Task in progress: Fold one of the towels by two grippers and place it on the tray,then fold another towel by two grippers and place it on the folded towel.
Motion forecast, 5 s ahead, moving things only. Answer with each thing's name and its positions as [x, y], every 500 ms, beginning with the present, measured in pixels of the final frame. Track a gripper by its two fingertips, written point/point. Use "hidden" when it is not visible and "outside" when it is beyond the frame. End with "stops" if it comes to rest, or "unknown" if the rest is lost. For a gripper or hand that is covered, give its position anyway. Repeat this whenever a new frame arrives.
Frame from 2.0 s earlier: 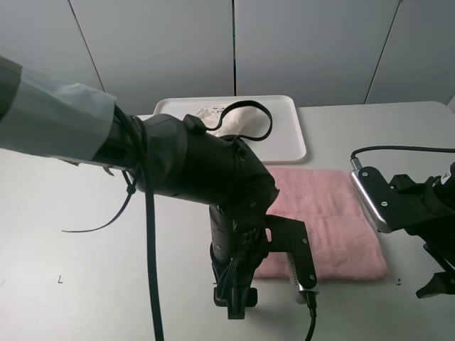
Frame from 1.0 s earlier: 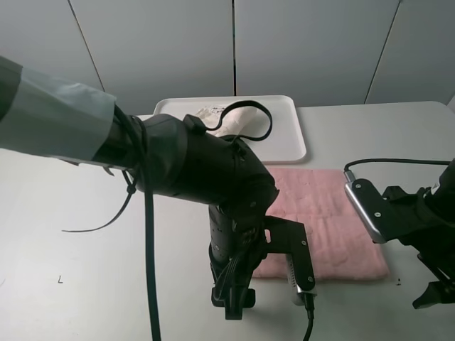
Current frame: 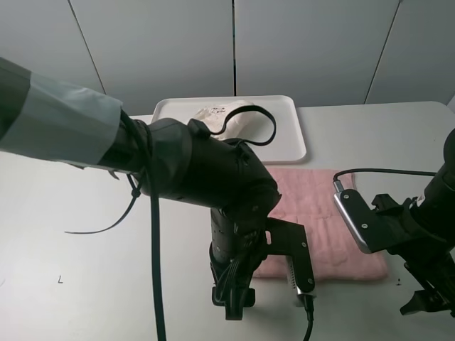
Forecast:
left gripper: [250, 300]/[248, 256] [249, 275]/[248, 270] stops
right gripper: [400, 312]/[404, 265] [397, 312]/[401, 265] [401, 320]/[405, 273] [400, 321]/[404, 274] [397, 315]/[400, 270] [394, 312]/[396, 268] [394, 316]/[393, 271] [389, 318]/[387, 274] [383, 303]/[381, 269] [377, 288]/[376, 273] [377, 283]/[376, 276]

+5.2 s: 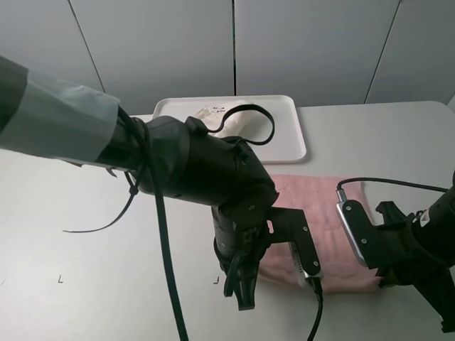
pink towel: [311, 234] [313, 218] [307, 203] [304, 198] [305, 196] [307, 192] [308, 191] [307, 196] stops
left gripper: [255, 271]/[254, 266] [270, 229]/[269, 224] [266, 193]/[264, 188] [265, 181]/[264, 176] [262, 174]/[261, 169] [260, 172]/[258, 167] [255, 175]/[251, 167] [248, 190]/[227, 171] [244, 188]/[205, 172] [244, 192]/[204, 178] [246, 195]/[207, 184]
right gripper: [379, 285]/[378, 277] [368, 244]/[369, 237] [357, 210]/[359, 203] [346, 189]/[348, 184] [343, 183]/[345, 177] [347, 178]/[349, 173] [347, 175]/[352, 173] [331, 175]/[357, 182] [325, 173]/[380, 172] [345, 185]/[404, 185] [361, 191]/[421, 192]

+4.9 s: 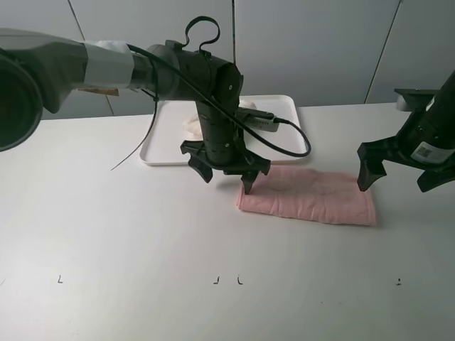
pink towel: [307, 196] [306, 196] [306, 196] [306, 196] [306, 196] [306, 196] [306, 196] [307, 197] [309, 196] [304, 192] [292, 186]
right gripper: [362, 191]/[422, 192] [357, 191]/[416, 193] [355, 192]/[414, 194] [347, 198]/[402, 198] [341, 198]/[394, 198] [339, 203]/[390, 204] [345, 205]/[380, 206] [351, 205]/[367, 201] [358, 201]/[369, 195] [345, 185]/[356, 179] [320, 167]/[331, 163]

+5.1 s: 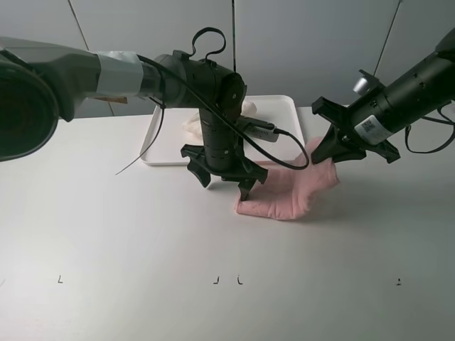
pink towel: [289, 185] [273, 190] [270, 192] [267, 192] [266, 190] [264, 189] [264, 189] [264, 189] [262, 189] [266, 168] [270, 121]
left gripper: [242, 200]/[205, 188] [242, 200]/[204, 187] [241, 200]/[204, 187] [240, 162]/[201, 153] [235, 154]/[197, 144] [230, 147]/[193, 135] [230, 147]/[193, 136] [230, 148]/[193, 136] [228, 150]/[193, 137] [221, 153]/[186, 138] [206, 154]/[168, 141]
right gripper: [314, 163]/[325, 160] [283, 168]/[290, 174] [276, 176]/[283, 183] [276, 176]/[283, 183] [272, 158]/[286, 174] [268, 140]/[289, 166] [271, 156]/[294, 179] [275, 174]/[299, 194] [278, 181]/[285, 187] [281, 157]/[285, 163] [281, 103]/[285, 109]

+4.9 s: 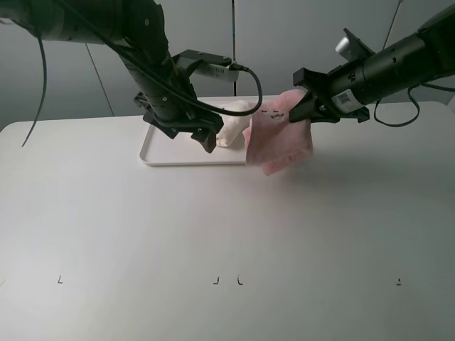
pink towel: [278, 133] [228, 58] [214, 67] [214, 97] [218, 103] stops
left gripper: [210, 153]/[173, 139] [186, 162]/[145, 151] [186, 161]/[146, 151] [186, 161]/[146, 151] [185, 161]/[145, 151] [185, 160]/[145, 149] [145, 157]/[116, 153] [67, 156]/[65, 142] outside outside outside
right gripper: [289, 115]/[293, 121] [241, 39]/[245, 45] [224, 53]/[229, 58] [225, 86]/[231, 91] [214, 80]/[238, 109] [251, 77]/[290, 90] [318, 115]/[371, 110] [419, 132]/[446, 131] outside outside outside

